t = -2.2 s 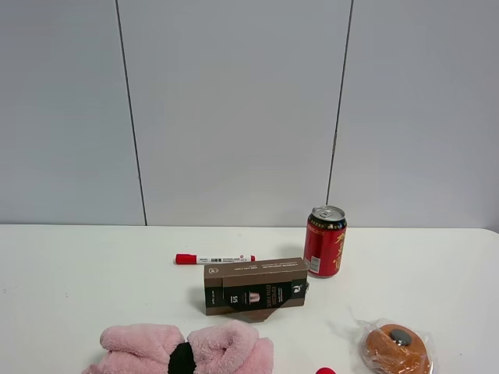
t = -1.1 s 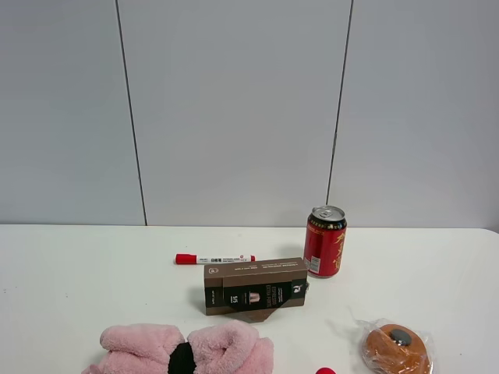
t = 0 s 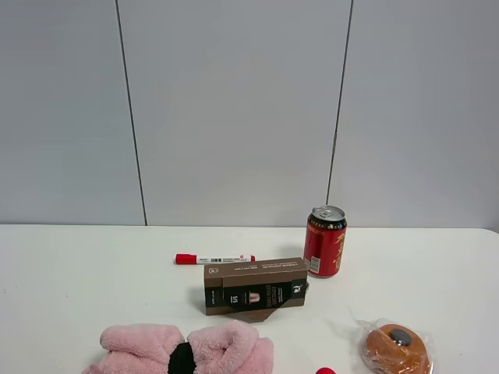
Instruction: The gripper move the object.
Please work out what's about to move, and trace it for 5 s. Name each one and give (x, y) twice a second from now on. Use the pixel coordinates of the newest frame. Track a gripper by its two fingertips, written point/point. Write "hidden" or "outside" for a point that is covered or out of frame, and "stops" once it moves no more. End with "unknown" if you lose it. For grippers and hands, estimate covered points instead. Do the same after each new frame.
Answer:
rolled pink towel with black band: (181, 358) (181, 358) (181, 358) (181, 358) (181, 358) (181, 358) (181, 358) (181, 358) (180, 358) (173, 344) (184, 206)
black two-finger gripper: outside outside (177, 159)/(191, 114) (192, 278)/(200, 213) (183, 327)/(190, 282) (166, 366)/(175, 346) outside outside outside (173, 368)/(175, 353) (198, 240)/(196, 215)

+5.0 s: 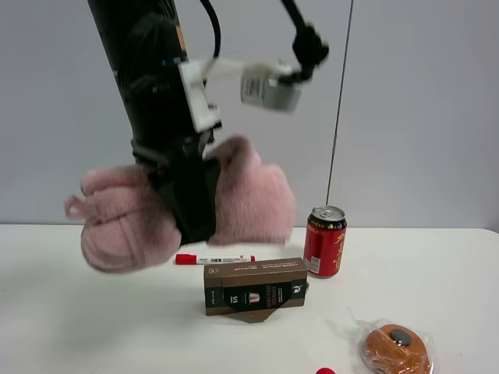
rolled pink towel with black band: (184, 206) (94, 134) (105, 182) (115, 229) (125, 266) (134, 272) (143, 277) stops
black two-finger gripper: (198, 240)/(196, 215) (129, 132)/(80, 131) (136, 178)/(90, 178) (143, 225)/(100, 225) (151, 262)/(109, 262) (161, 269)/(114, 269) (171, 277)/(119, 276) (158, 215)/(100, 216) (140, 142)/(78, 144) outside outside

